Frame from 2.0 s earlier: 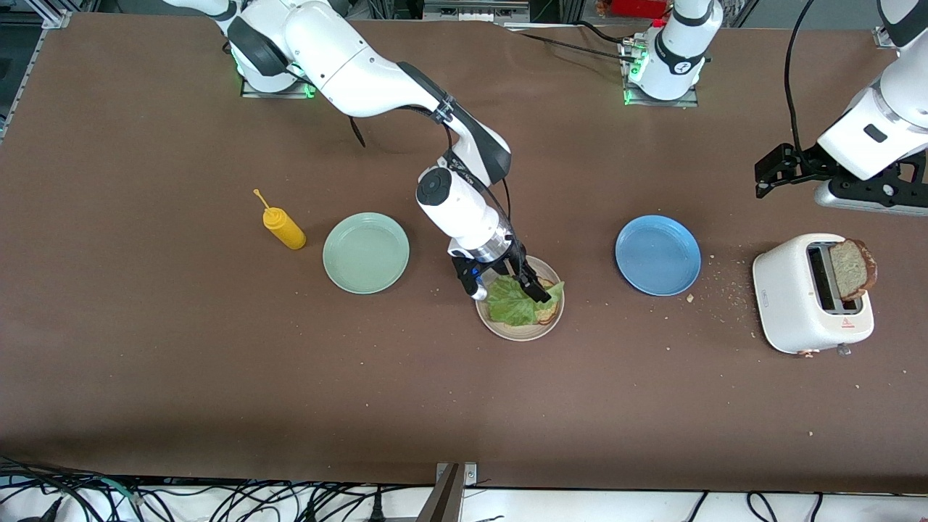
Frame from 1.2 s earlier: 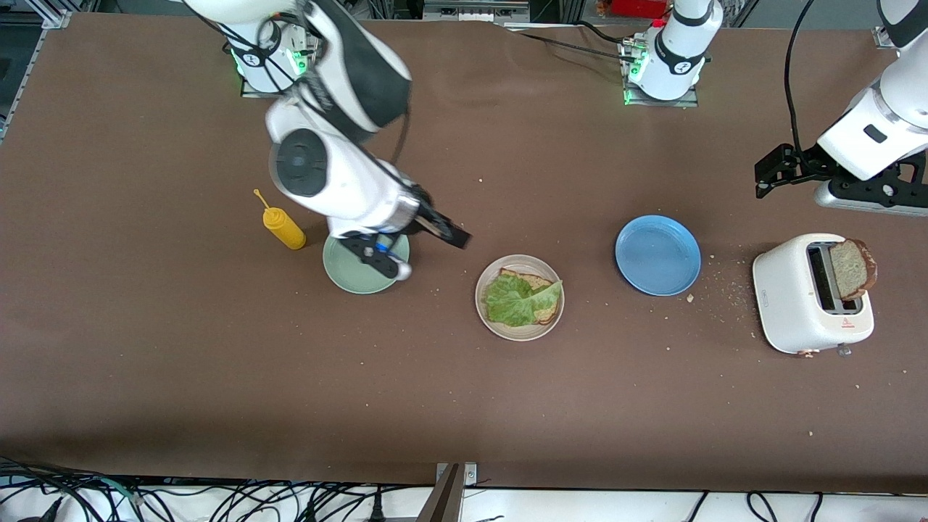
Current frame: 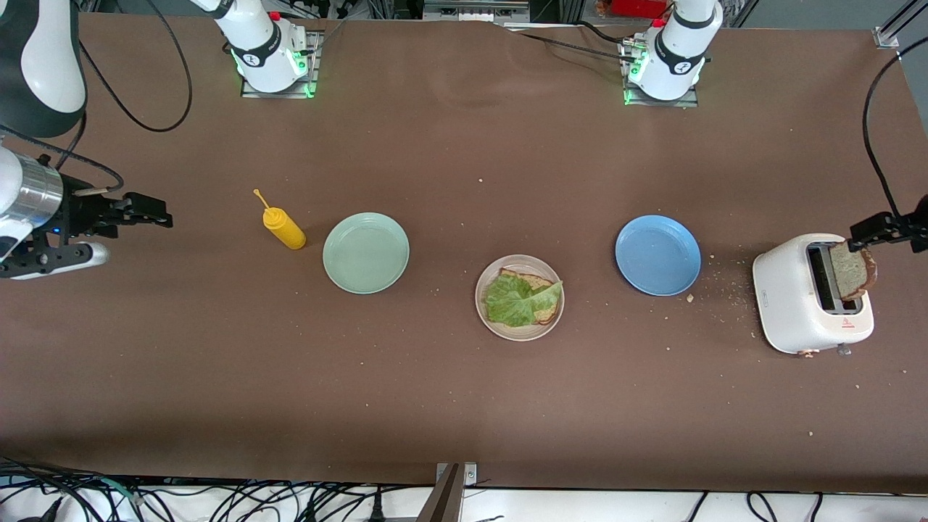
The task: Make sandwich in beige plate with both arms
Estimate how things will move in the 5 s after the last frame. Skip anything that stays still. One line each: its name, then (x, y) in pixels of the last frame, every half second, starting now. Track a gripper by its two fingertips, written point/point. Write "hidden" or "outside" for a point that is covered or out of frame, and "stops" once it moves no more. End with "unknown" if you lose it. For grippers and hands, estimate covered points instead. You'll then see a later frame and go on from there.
slice of bread: (851, 270) (851, 270) (851, 270) (851, 269) (861, 262) (839, 243) (732, 230) (628, 225) (549, 247) (515, 262) (512, 277)
robot's left gripper: (854, 247)/(912, 248) (858, 273)/(910, 275) (847, 266)/(878, 267) (854, 266)/(861, 266) (884, 250)/(889, 250) (862, 232)/(867, 233) (748, 224)/(752, 225) (643, 217)/(647, 218) (562, 243)/(564, 243) (530, 258)/(533, 259) (527, 276)/(528, 278)

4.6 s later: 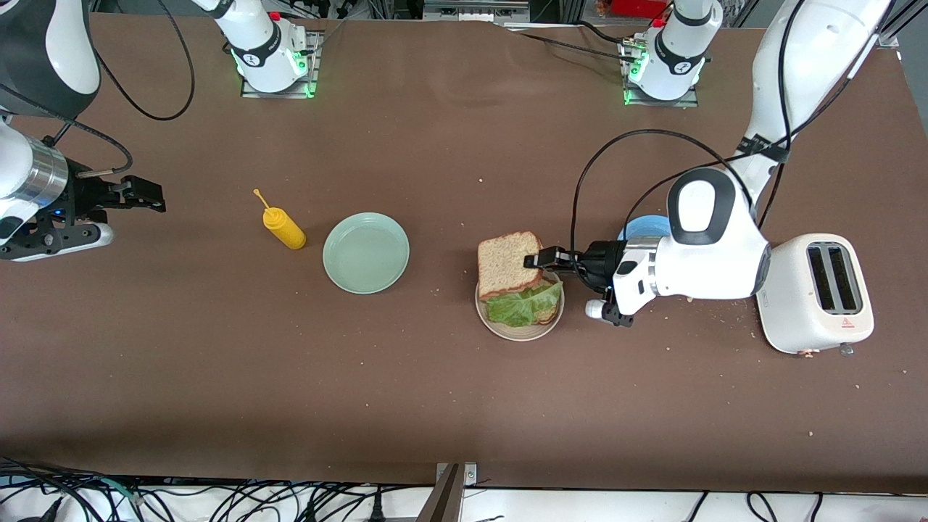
slice of bread: (509, 265) (513, 281) (518, 292) (523, 295) (527, 298) stops
robot's left gripper: (526, 261)/(529, 262) (525, 280)/(527, 281) (538, 290)/(540, 293) (541, 291)/(553, 306) (556, 295)/(578, 315) (571, 288)/(603, 310) (623, 252)/(667, 274) (692, 210)/(749, 226) (742, 191)/(806, 201) (747, 180)/(811, 187) (749, 180)/(813, 186)

